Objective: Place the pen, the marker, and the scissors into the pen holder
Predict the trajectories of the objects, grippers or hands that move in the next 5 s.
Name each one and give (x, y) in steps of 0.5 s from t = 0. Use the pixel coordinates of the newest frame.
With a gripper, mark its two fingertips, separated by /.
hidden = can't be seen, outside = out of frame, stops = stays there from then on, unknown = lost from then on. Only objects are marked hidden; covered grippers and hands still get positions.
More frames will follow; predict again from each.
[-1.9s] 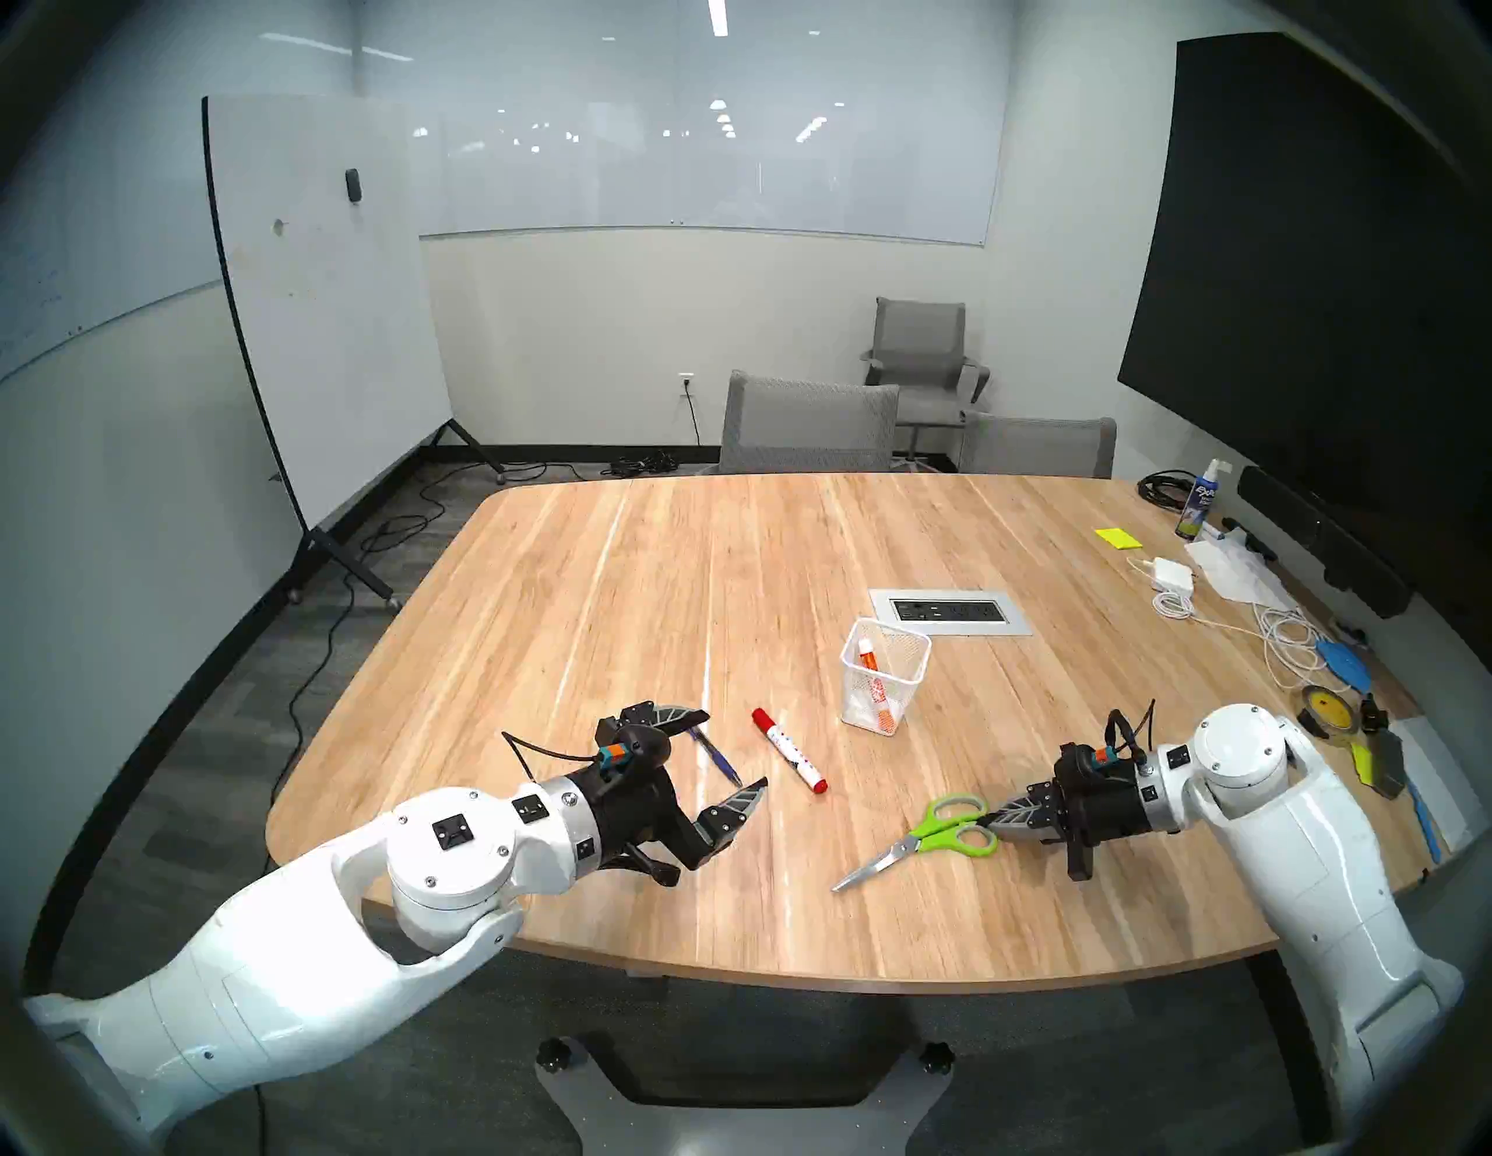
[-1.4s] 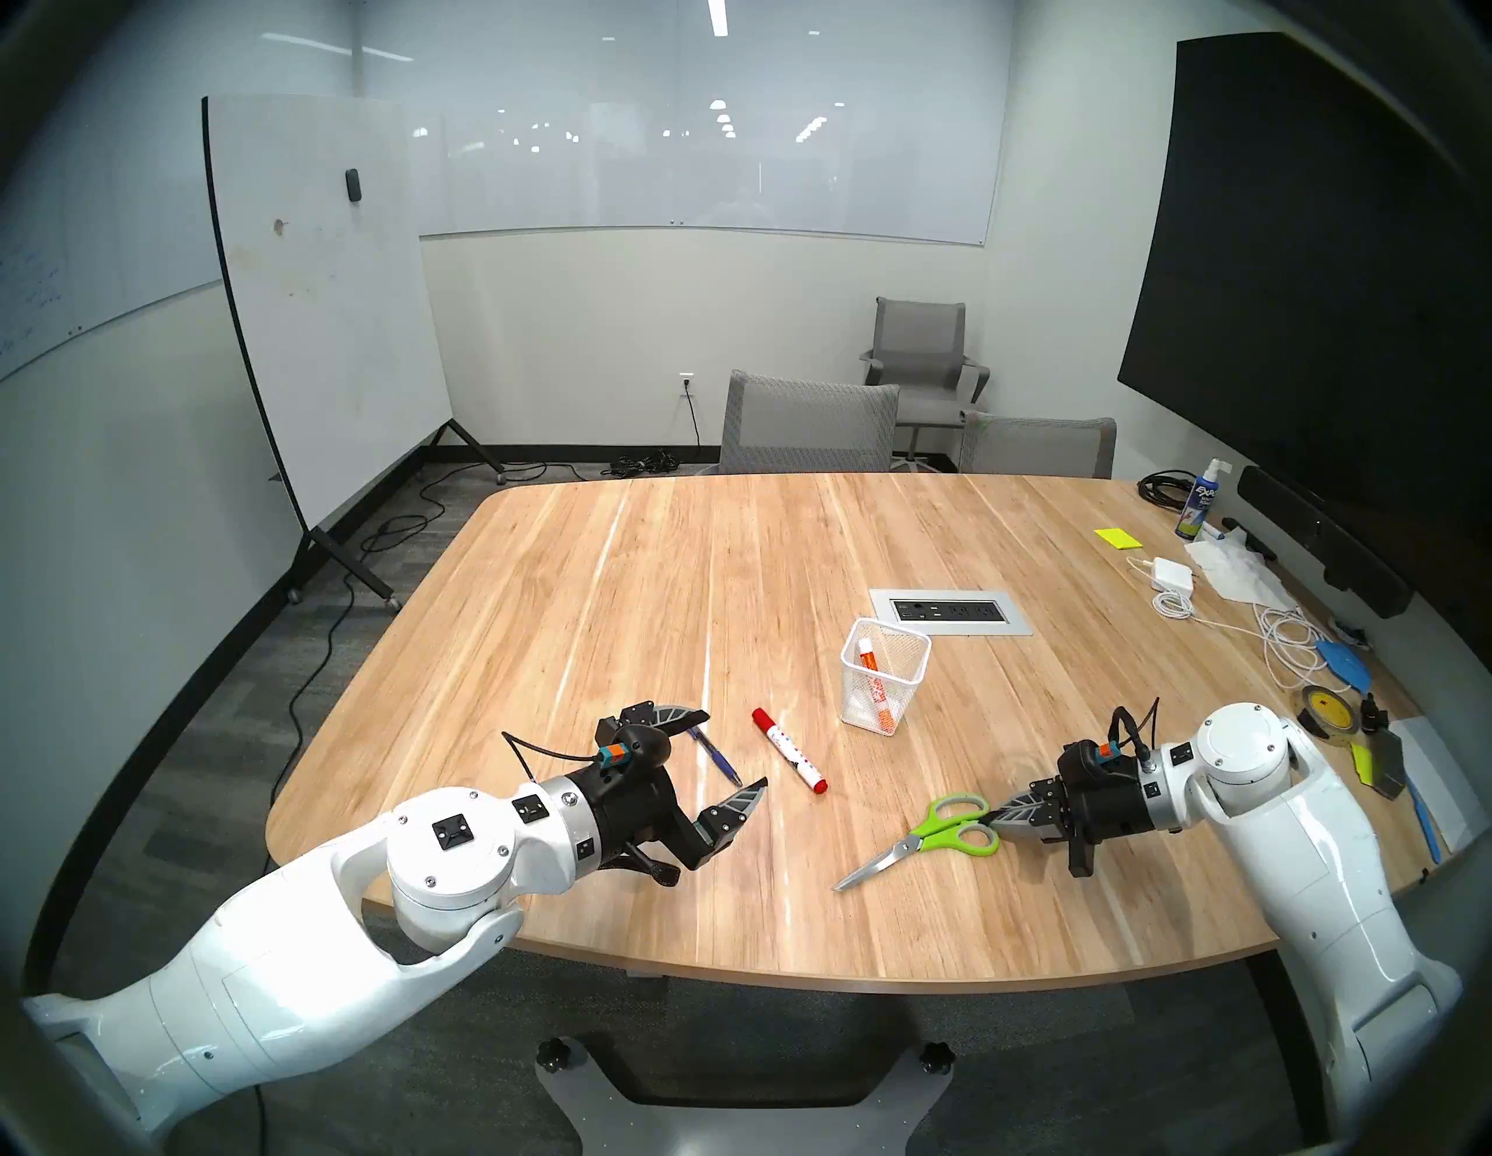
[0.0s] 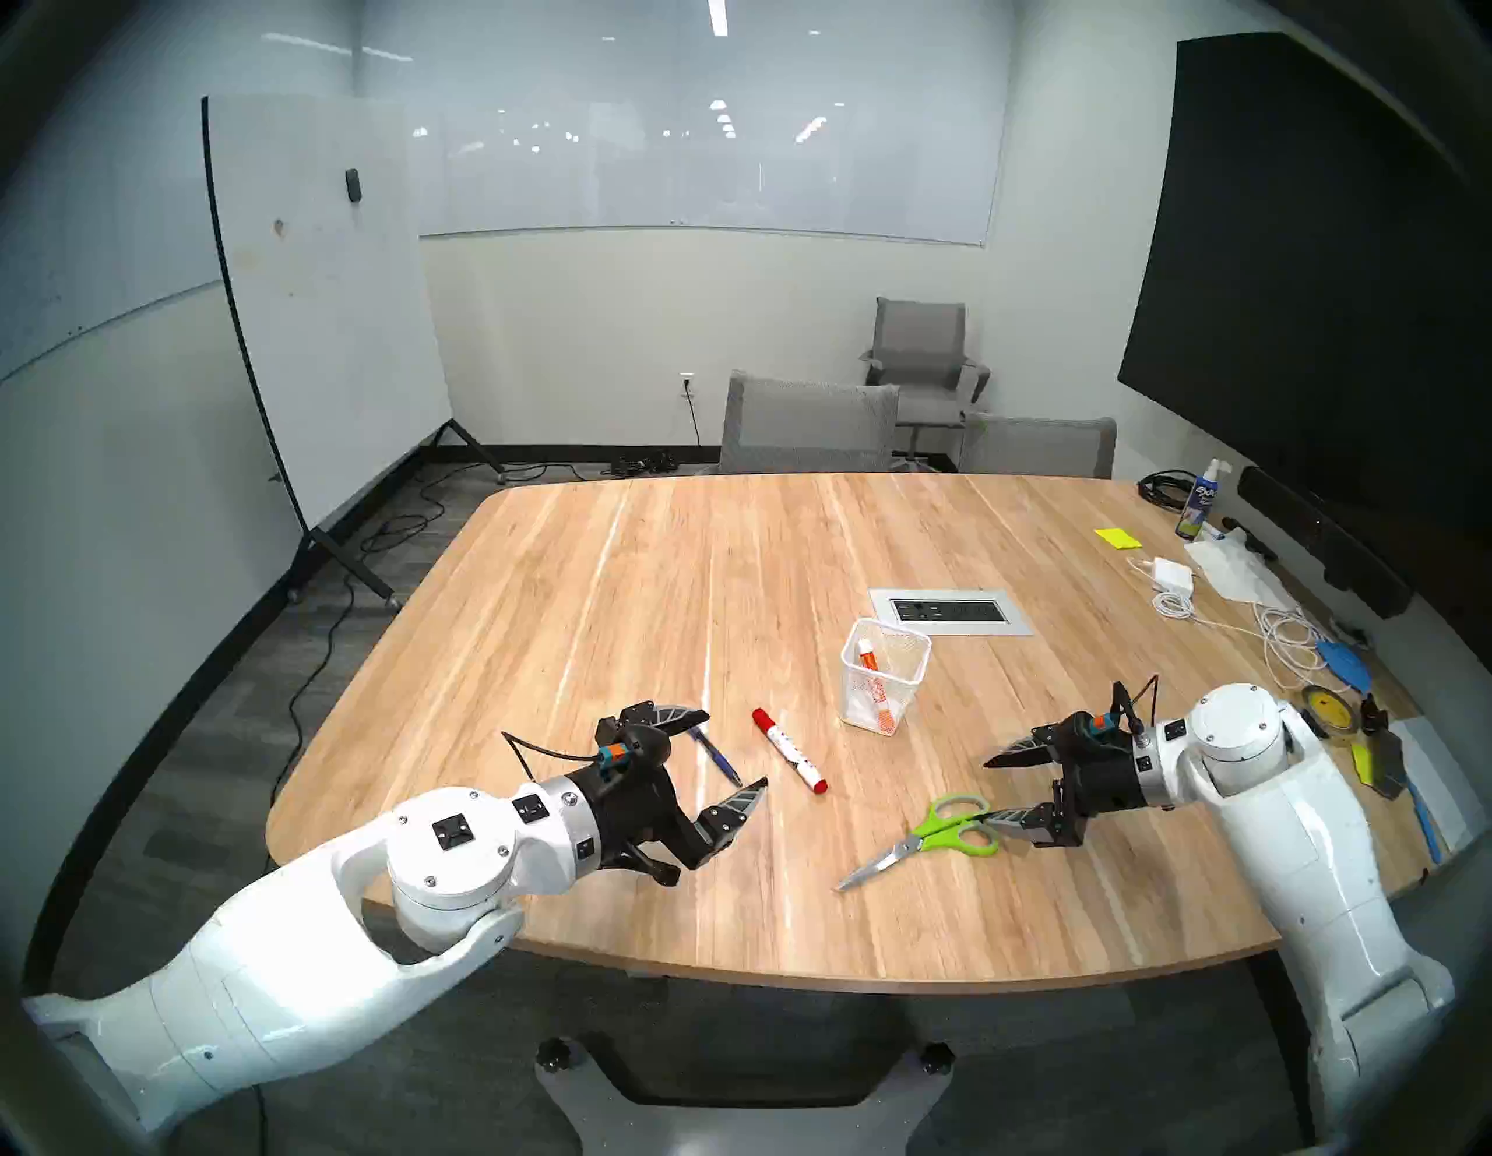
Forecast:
green-handled scissors: (928, 839) (928, 839) (928, 839) (928, 839) (928, 839) (924, 830) (918, 816) (918, 807) (919, 799) stops
red and white marker: (788, 750) (788, 750) (788, 750) (788, 750) (788, 750) (788, 750) (788, 750) (784, 742) (780, 731) (771, 723) (747, 728)
robot's right gripper: (988, 765)/(979, 815) (985, 766)/(975, 809) (979, 777)/(974, 801) (980, 776)/(972, 810) (978, 776)/(971, 812) (974, 791)/(972, 804) (972, 786)/(972, 788) (983, 737)/(983, 739) (988, 706)/(988, 708) (992, 693)/(991, 695) (990, 712)/(990, 714)

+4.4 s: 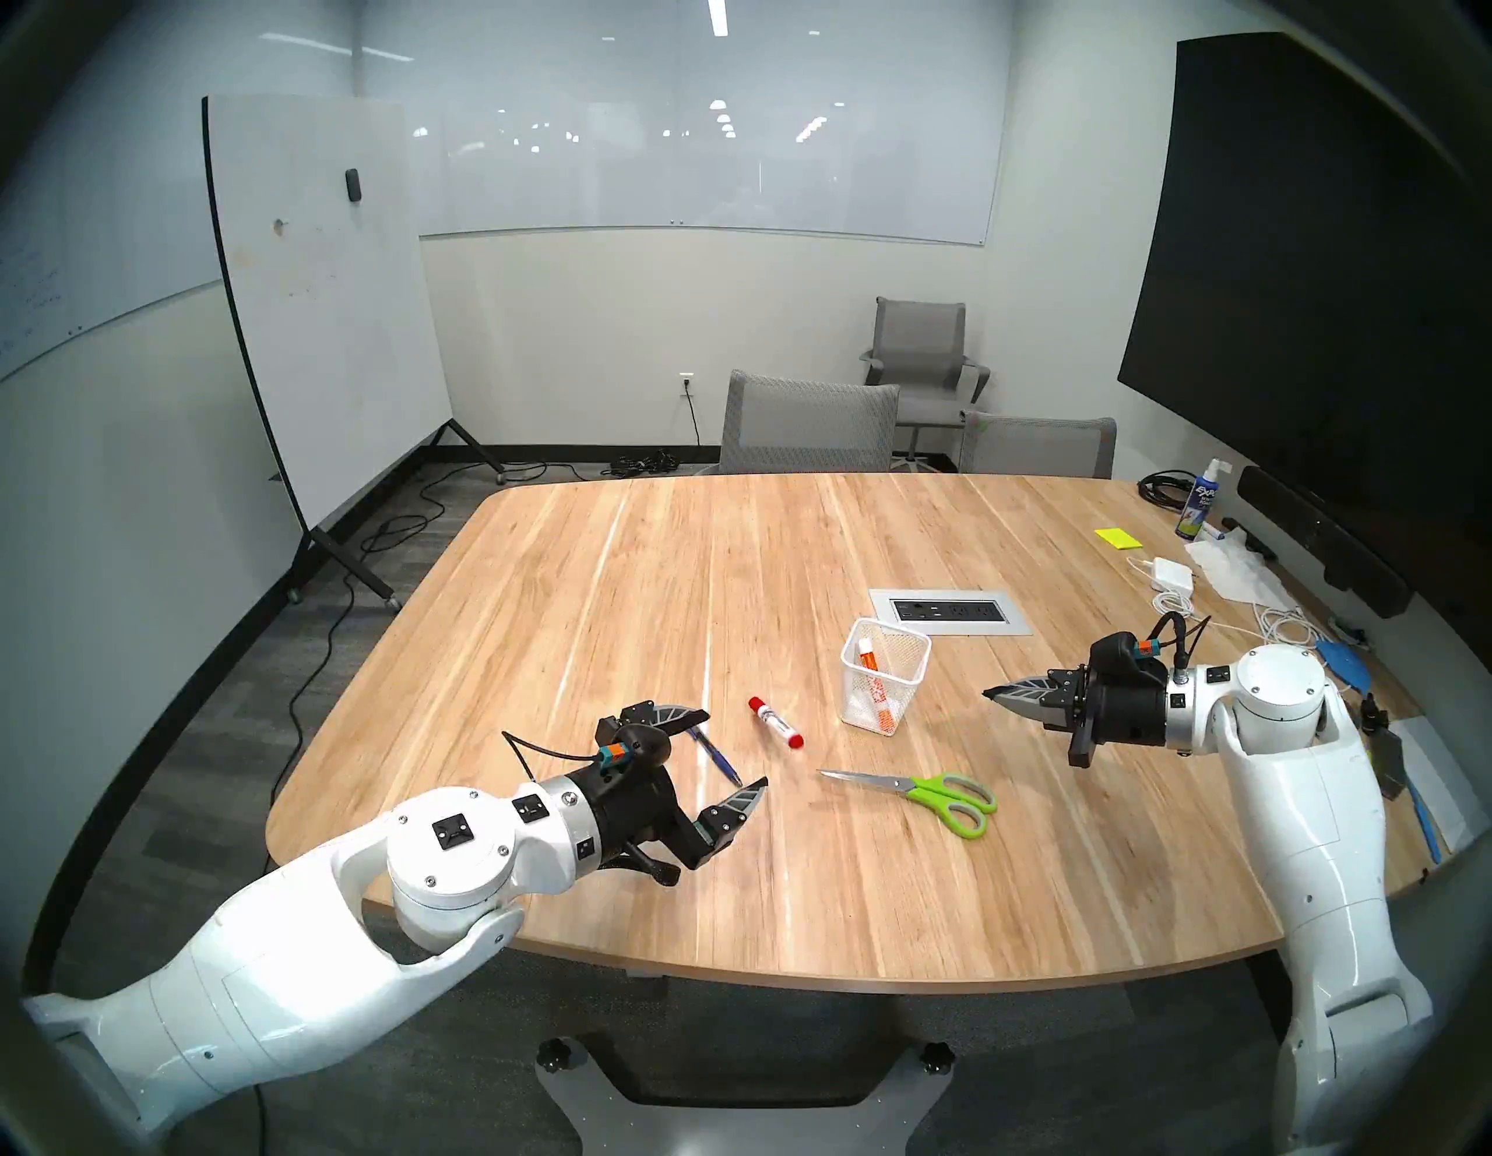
red and white marker: (776, 722) (752, 727) (728, 732) (709, 736) stops
robot's right gripper: (991, 693)/(990, 695) (991, 708)/(990, 710) (988, 739)/(988, 741) (982, 753)/(980, 780) (960, 763)/(957, 814) (934, 770)/(930, 815) (918, 759)/(912, 805) (917, 754)/(910, 803) (922, 759)/(917, 811) (922, 774)/(921, 789) (930, 773)/(929, 786)

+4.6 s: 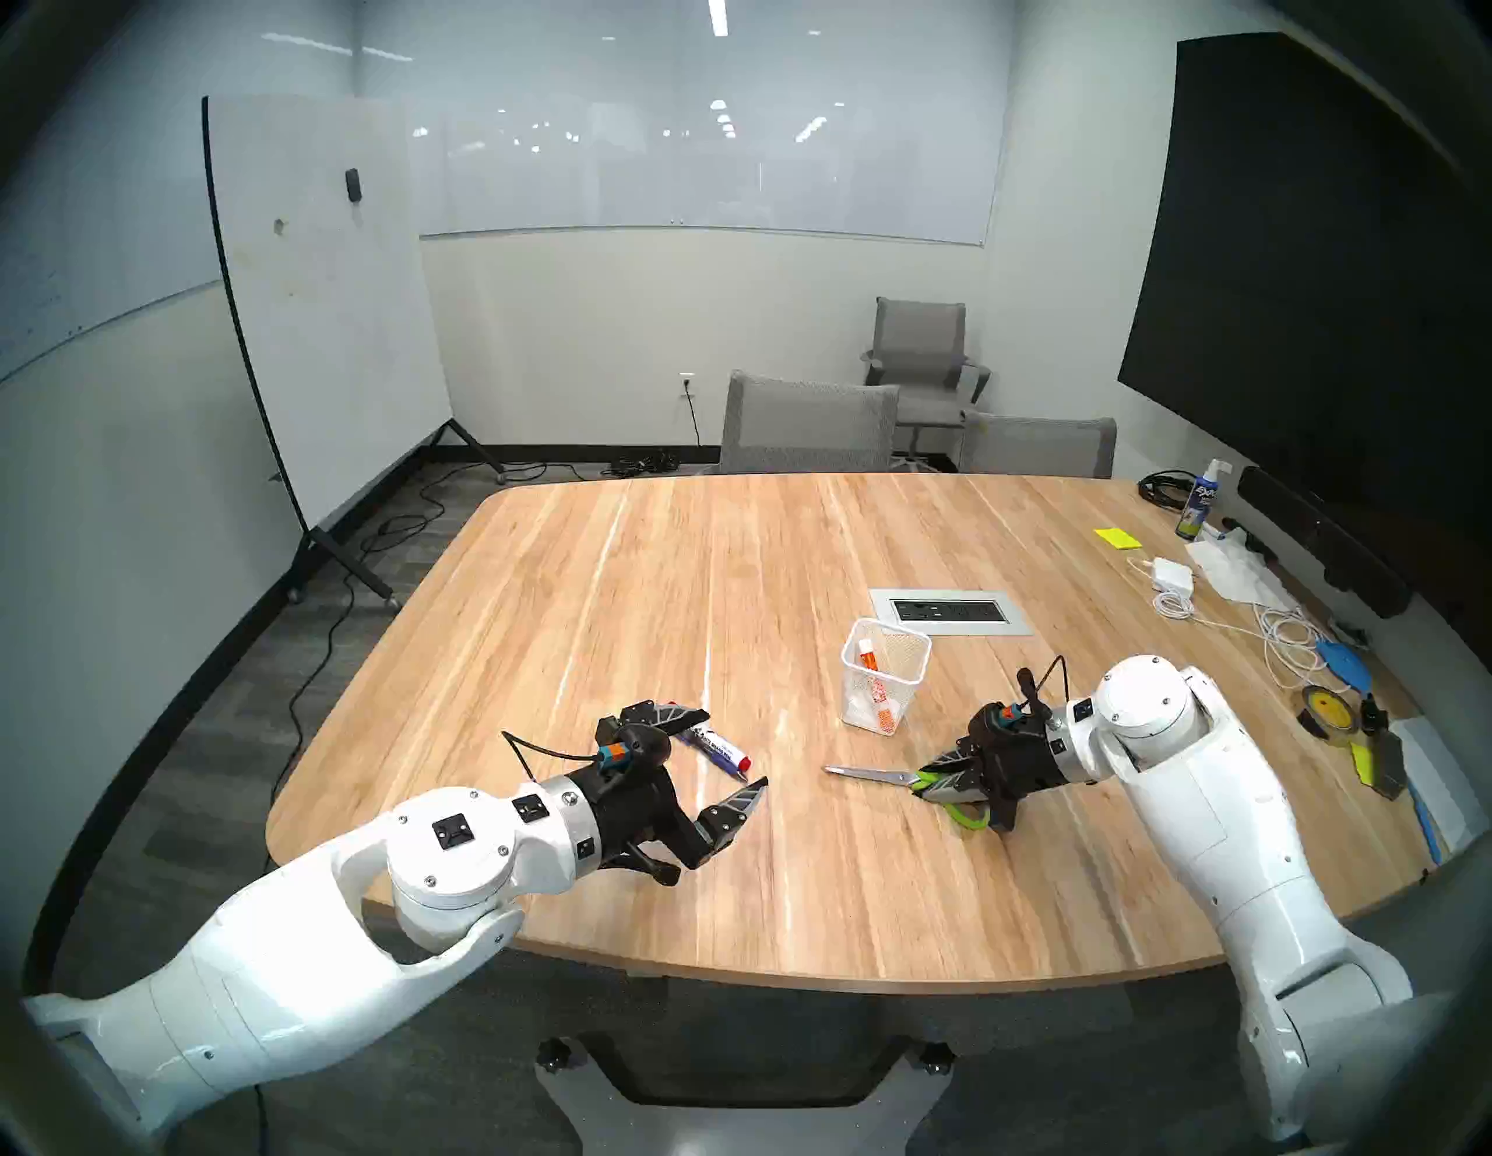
green-handled scissors: (928, 785) (939, 773) (948, 765) (956, 767) (963, 767) (963, 774) (963, 774) (959, 774) (956, 776) (959, 783) (963, 787)
robot's left gripper: (712, 715)/(765, 774) (712, 715)/(765, 774) (713, 716)/(765, 775) (722, 712)/(766, 778) (775, 670)/(817, 741) (826, 668)/(865, 739) (855, 696)/(888, 767) (876, 726)/(902, 798) (893, 735)/(914, 807) stops
robot's right gripper: (923, 774)/(922, 788) (933, 769)/(933, 781) (949, 757)/(948, 767) (955, 757)/(954, 767) (962, 758)/(961, 768) (962, 765)/(961, 775) stops

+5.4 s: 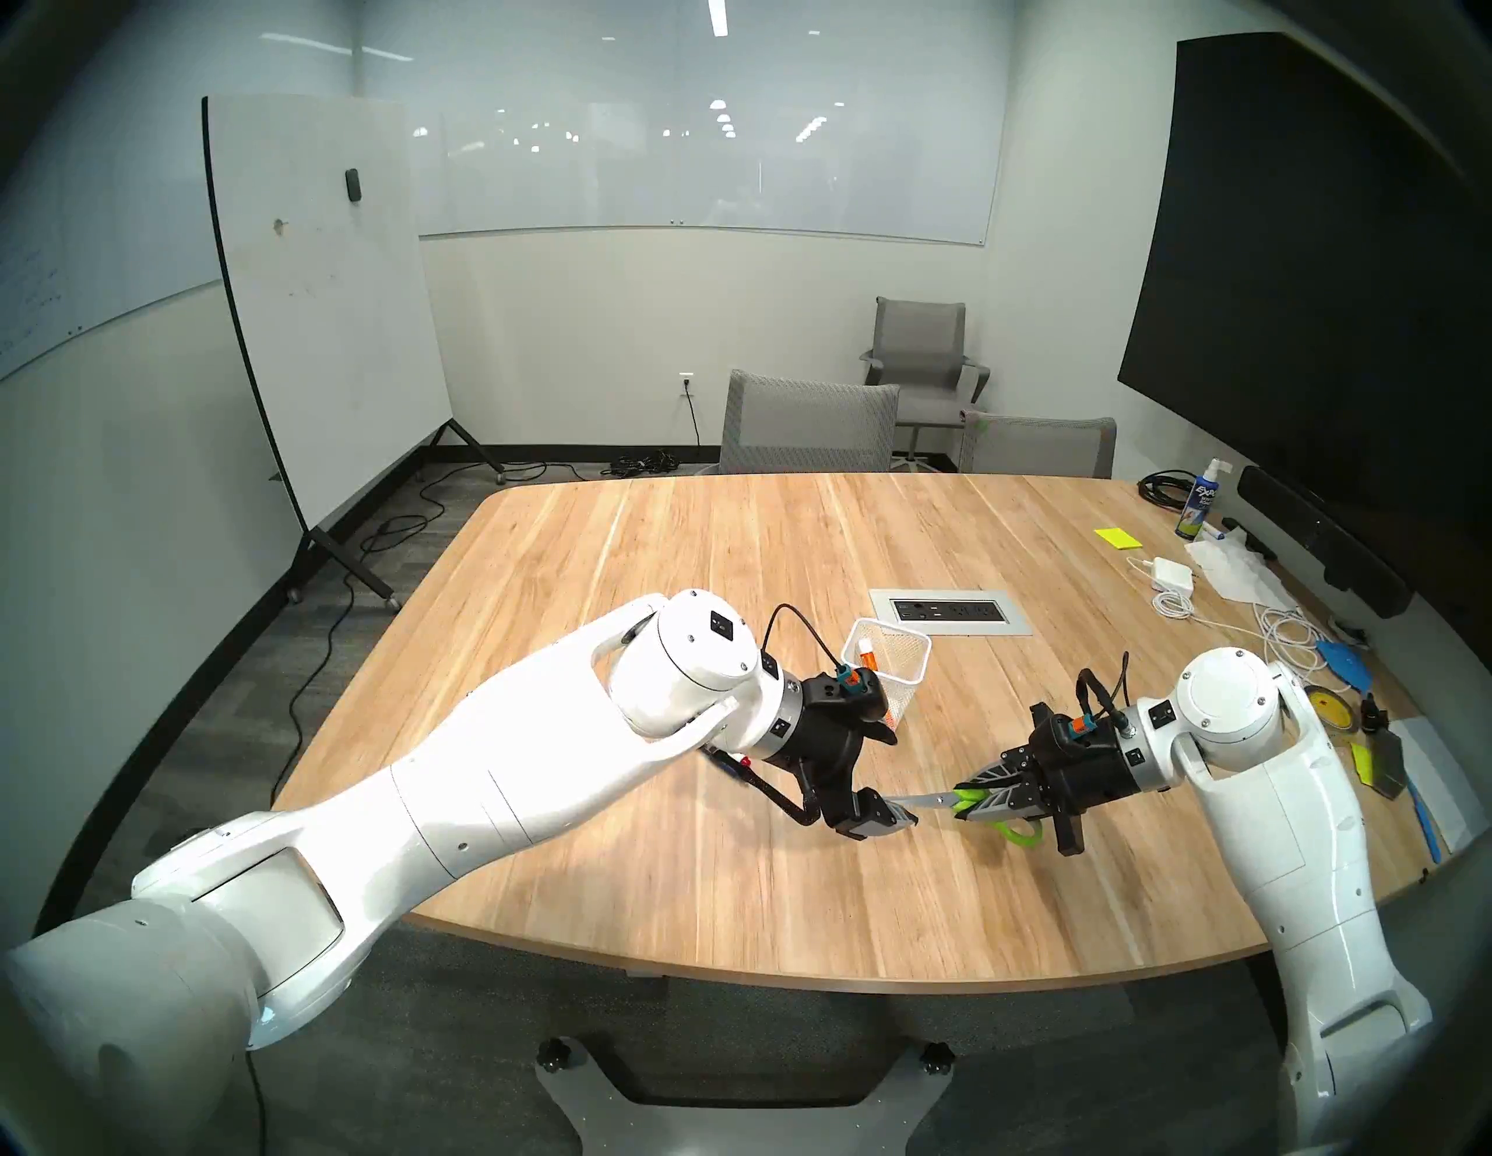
green-handled scissors: (963, 802) (956, 803) (949, 804) (940, 807) stops
robot's left gripper: (898, 743)/(915, 814) (900, 751)/(915, 822) (896, 768)/(907, 837) (911, 767)/(921, 836) (920, 775)/(930, 843) (912, 793)/(921, 860) (895, 795)/(905, 860) (904, 790)/(915, 856) (911, 789)/(920, 852) (912, 807)/(915, 830) (916, 811)/(918, 820)
robot's right gripper: (961, 793)/(963, 805) (965, 794)/(967, 806) (950, 796)/(951, 808) (933, 808)/(935, 820) (930, 801)/(931, 813) (932, 796)/(933, 809) (934, 799)/(936, 812) (932, 798)/(934, 810) (931, 798)/(932, 811) (930, 799)/(931, 811) (929, 784)/(933, 825)

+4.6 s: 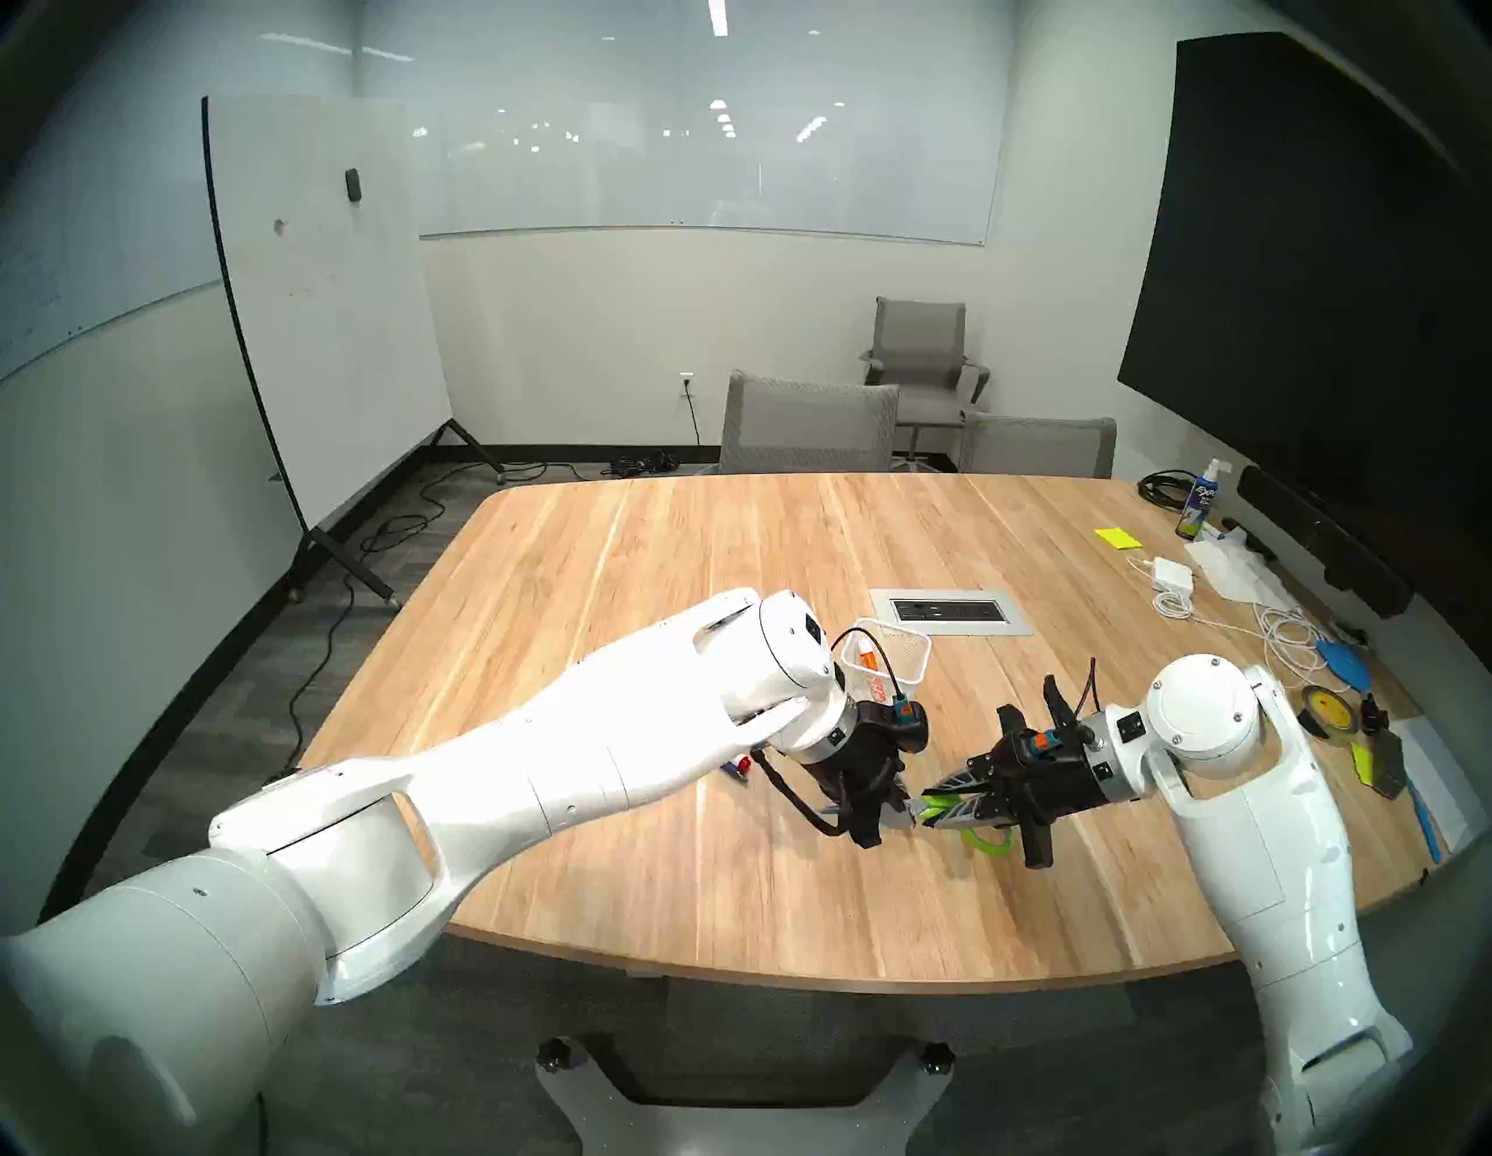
green-handled scissors: (928, 811) (931, 810) (923, 809) (902, 799) (886, 778) (880, 764) (883, 754) (888, 739) (900, 732) (904, 743) (909, 743)
robot's left gripper: (912, 807)/(915, 830) (917, 810)/(918, 819) (910, 809)/(912, 819) (882, 803)/(884, 813) (862, 777)/(864, 787) (858, 765)/(861, 774) (862, 759)/(865, 769) (866, 744)/(870, 753) (877, 736)/(881, 745) (883, 748)/(887, 757) (886, 745)/(890, 755)
robot's right gripper: (930, 799)/(931, 811) (928, 768)/(935, 842) (934, 760)/(937, 832) (962, 718)/(956, 781) (987, 688)/(967, 732) (982, 693)/(956, 723) (992, 710)/(967, 731) (987, 740)/(969, 758) (987, 750)/(974, 768) (982, 728)/(968, 742) (973, 719)/(958, 729)

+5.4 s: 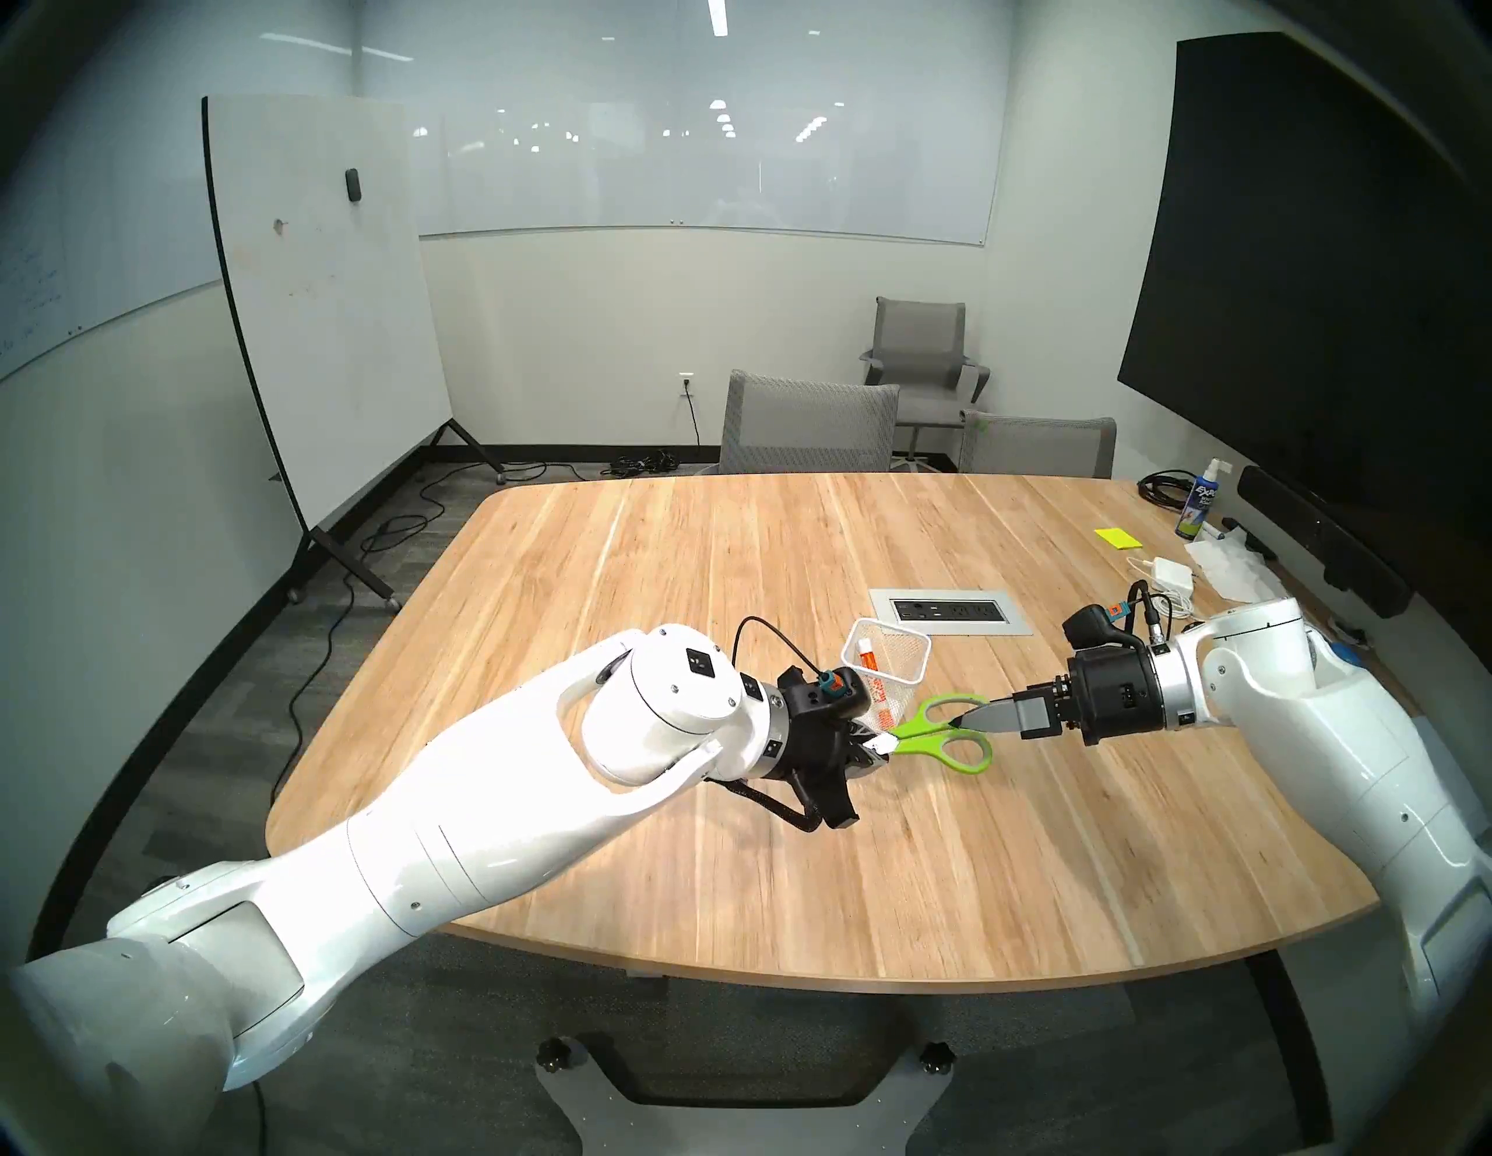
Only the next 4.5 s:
green-handled scissors: (909, 741) (914, 741) (915, 741) (916, 741) (918, 728) (928, 692) (932, 639) (956, 615) stops
robot's left gripper: (884, 747)/(889, 757) (887, 746)/(892, 756) (886, 745)/(891, 755) (889, 742)/(899, 765) (866, 725)/(896, 799) (832, 736)/(863, 812) (830, 737)/(862, 811) (823, 724)/(856, 797) (805, 713)/(840, 784) (803, 711)/(839, 782)
robot's right gripper: (971, 716)/(957, 724) (971, 709)/(957, 714) (965, 709)/(962, 710) (962, 711)/(962, 711) (964, 698)/(963, 698) (977, 658)/(977, 659) (986, 609)/(986, 609) (1007, 582)/(1007, 583) (1009, 569)/(1008, 569) (1002, 569)/(1001, 570)

